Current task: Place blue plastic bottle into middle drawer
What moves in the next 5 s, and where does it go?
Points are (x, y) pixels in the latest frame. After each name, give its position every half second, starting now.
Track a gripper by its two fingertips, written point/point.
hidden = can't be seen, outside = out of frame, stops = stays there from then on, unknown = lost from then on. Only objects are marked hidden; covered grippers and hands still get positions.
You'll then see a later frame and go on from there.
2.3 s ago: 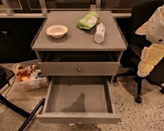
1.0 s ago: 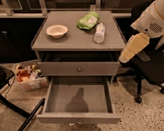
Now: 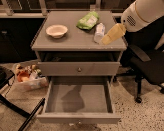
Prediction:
robot gripper with yellow fingers: (101, 44)/(125, 21) (100, 43)/(125, 22) (99, 40)/(127, 25) (99, 34)/(129, 32) (99, 29)/(129, 36) (99, 27)/(128, 38) (99, 26)/(127, 37) (98, 25)/(126, 35) (94, 25)/(122, 35) (87, 26)/(114, 35) (84, 28)/(111, 35)

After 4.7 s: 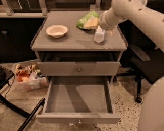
clear plastic bottle with blue label: (100, 33) (100, 33) (100, 33) (100, 33) (99, 33) (101, 33) (103, 32) (107, 31) (115, 33) (121, 38) (126, 46)
robot gripper with yellow fingers: (84, 27)/(112, 35) (83, 29)/(111, 35) (83, 30)/(110, 35) (85, 32)/(110, 36) (88, 33)/(109, 36) (93, 33)/(109, 35) (97, 32)/(110, 34) (101, 31)/(115, 32) (108, 32)/(122, 33) (113, 37)/(127, 36) (116, 45)/(129, 42)

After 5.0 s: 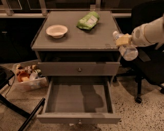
clear plastic bottle with blue label: (126, 46) (115, 62) (107, 73) (105, 76) (98, 84) (93, 91) (89, 94) (87, 98) (86, 100) (85, 100) (85, 101)
robot gripper with yellow fingers: (116, 45)/(129, 42) (108, 62)/(117, 58) (101, 76)/(108, 70) (99, 79)/(106, 73) (94, 88)/(99, 81) (89, 95)/(94, 88) (86, 98)/(91, 92) (84, 101)/(89, 95) (83, 103)/(88, 97) (82, 104)/(88, 97) (81, 105)/(88, 96)

